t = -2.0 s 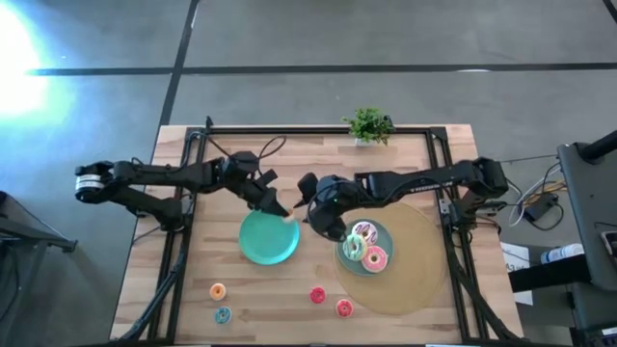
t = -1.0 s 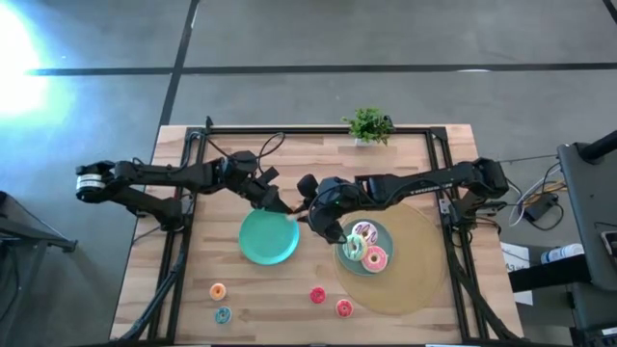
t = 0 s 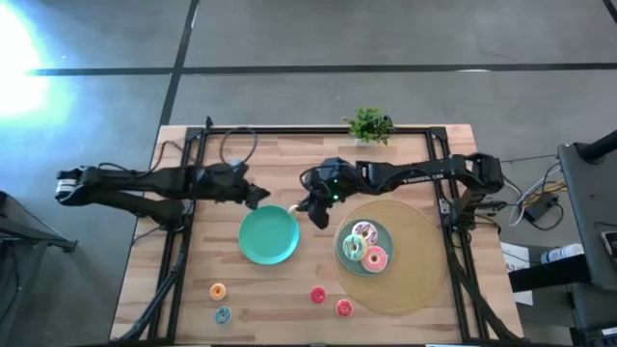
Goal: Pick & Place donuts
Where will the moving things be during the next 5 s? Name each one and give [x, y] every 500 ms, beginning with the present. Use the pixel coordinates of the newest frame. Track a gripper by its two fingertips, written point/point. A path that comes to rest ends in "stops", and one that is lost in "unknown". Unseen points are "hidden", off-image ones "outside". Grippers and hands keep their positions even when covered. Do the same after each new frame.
small yellow donut: [294, 209] [286, 232] [285, 240] stops
robot's left gripper: [266, 191]/[270, 193] [256, 187]/[259, 190] [250, 187]/[253, 191] [248, 182]/[252, 186] [247, 189]/[251, 193] [238, 247]/[241, 251] [225, 288]/[229, 290] [225, 298]/[227, 299] [217, 293]/[225, 297] [217, 294]/[224, 297] [220, 294]/[220, 294]
robot's right gripper: [296, 210]/[297, 210] [278, 232]/[278, 232] [281, 240]/[281, 240] [282, 236]/[283, 234] [282, 227]/[285, 219] [303, 210]/[304, 199] [320, 208]/[322, 198] stops

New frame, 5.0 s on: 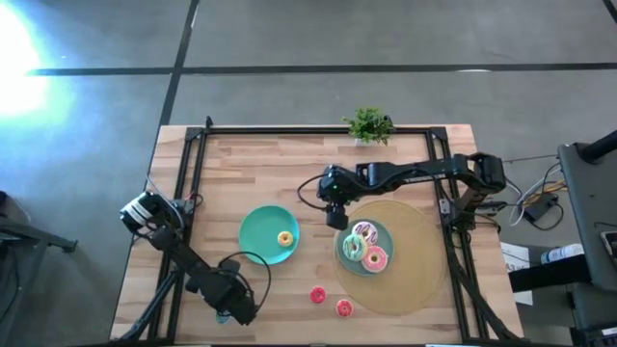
small orange and cream donut: hidden [256, 254] [282, 235] [291, 233] [297, 234] [298, 231] [297, 230] [293, 229] [276, 225] [274, 222] [274, 218]
robot's left gripper: [220, 294]/[220, 294] [259, 260]/[259, 260] [279, 239]/[279, 239] [291, 236]/[291, 236] [296, 236]/[296, 236] [296, 234]/[296, 234] [295, 233]/[295, 233] [278, 229]/[282, 232] [260, 213]/[265, 217] [245, 203]/[250, 207] [231, 200]/[236, 204]
robot's right gripper: [322, 210]/[323, 199] [317, 220]/[312, 210] [307, 230]/[298, 218] [302, 235]/[293, 224] [304, 237]/[295, 227] [300, 238]/[291, 228] [296, 235]/[292, 231] [295, 231]/[295, 229] [277, 228]/[277, 227] [276, 228]/[276, 228] [274, 225]/[276, 218]

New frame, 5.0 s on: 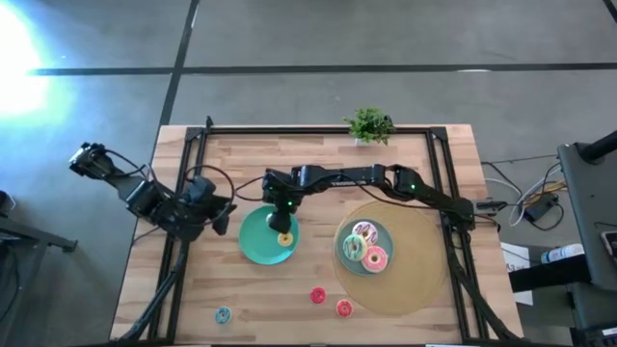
small blue donut: [223, 315] [223, 315] [223, 315] hidden hidden hidden hidden hidden hidden [262, 228] [262, 228]
robot's left gripper: [231, 200]/[236, 204] [218, 252]/[221, 258] [220, 310]/[224, 317] [218, 312]/[222, 318] [217, 310]/[221, 317] [221, 316]/[223, 318] [243, 269]/[243, 269] [253, 223]/[253, 223] [257, 224]/[259, 225] [259, 218]/[264, 222] [263, 226]/[268, 231]
robot's right gripper: [274, 225]/[276, 218] [279, 209]/[279, 198] [289, 207]/[288, 196] [290, 205]/[289, 194] [293, 207]/[292, 196] [293, 206]/[292, 195] [312, 202]/[312, 190] [335, 206]/[338, 195] [336, 206]/[340, 196] [336, 208]/[340, 197] [340, 238]/[338, 226]

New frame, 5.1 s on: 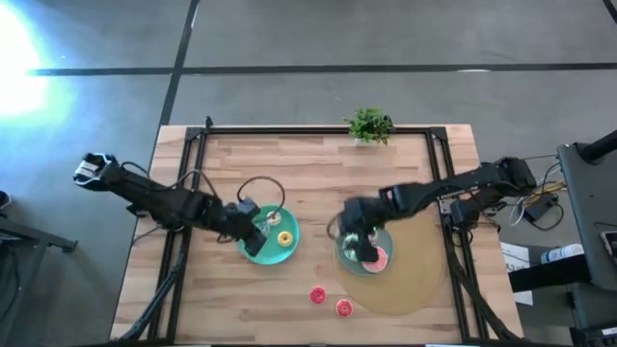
small red-pink donut: [344, 308] [344, 308] hidden hidden [310, 266] [277, 252] [270, 249] stops
robot's left gripper: [262, 231]/[266, 236] [259, 238]/[262, 245] [259, 237]/[262, 245] [259, 237]/[262, 245] [247, 236]/[251, 243] [232, 230]/[237, 237] stops
robot's right gripper: [344, 249]/[341, 237] [344, 294]/[346, 284] [345, 310]/[347, 299] [345, 309]/[346, 303] [309, 265]/[310, 264] [276, 250]/[276, 249] [271, 250]/[274, 243] [297, 263]/[298, 251] [318, 288]/[318, 277] [317, 295]/[316, 284] [312, 287]/[312, 286]

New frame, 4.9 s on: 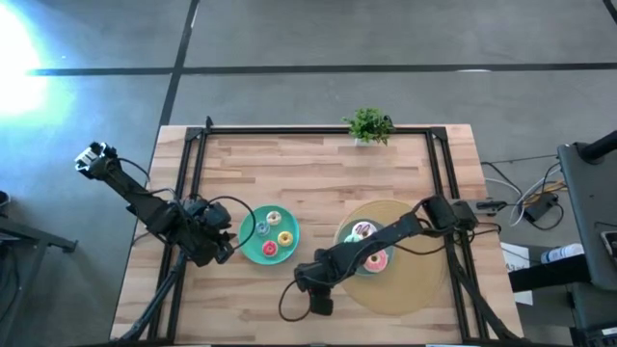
small red-pink donut: hidden [270, 246] [265, 234] hidden hidden hidden [269, 230] stops
robot's left gripper: [232, 228]/[235, 235] [228, 234]/[232, 241] [227, 233]/[230, 240] [227, 232]/[231, 239] [226, 231]/[230, 238] [227, 227]/[231, 234] [245, 233]/[248, 240] [261, 213]/[264, 220] [275, 200]/[278, 206] [277, 187]/[280, 192] [276, 191]/[279, 195]
robot's right gripper: [315, 292]/[315, 288] [271, 244]/[271, 244] [267, 232]/[267, 231] [271, 230]/[274, 224] [274, 232]/[278, 224] [275, 233]/[279, 224] [324, 237]/[327, 230] [370, 225]/[373, 218] [394, 221]/[392, 214] [403, 217]/[401, 210] [393, 224]/[391, 218]

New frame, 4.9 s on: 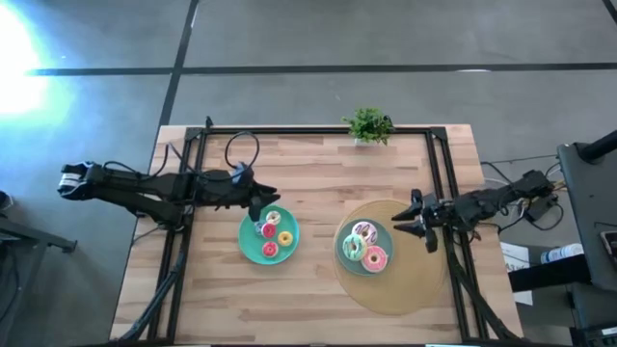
robot's left gripper: [276, 189]/[279, 194] [271, 191]/[273, 196] [261, 181]/[260, 188] [252, 181]/[252, 190] [237, 190]/[236, 198] [243, 199]/[243, 206] stops
robot's right gripper: [393, 226]/[392, 220] [391, 191]/[392, 186] [391, 183]/[393, 179] [391, 183]/[393, 179] [392, 183]/[393, 179] [392, 183]/[393, 179] [391, 183]/[393, 178] [392, 183]/[393, 179] [391, 204]/[390, 197] [392, 218]/[390, 210] [391, 217]/[390, 210]

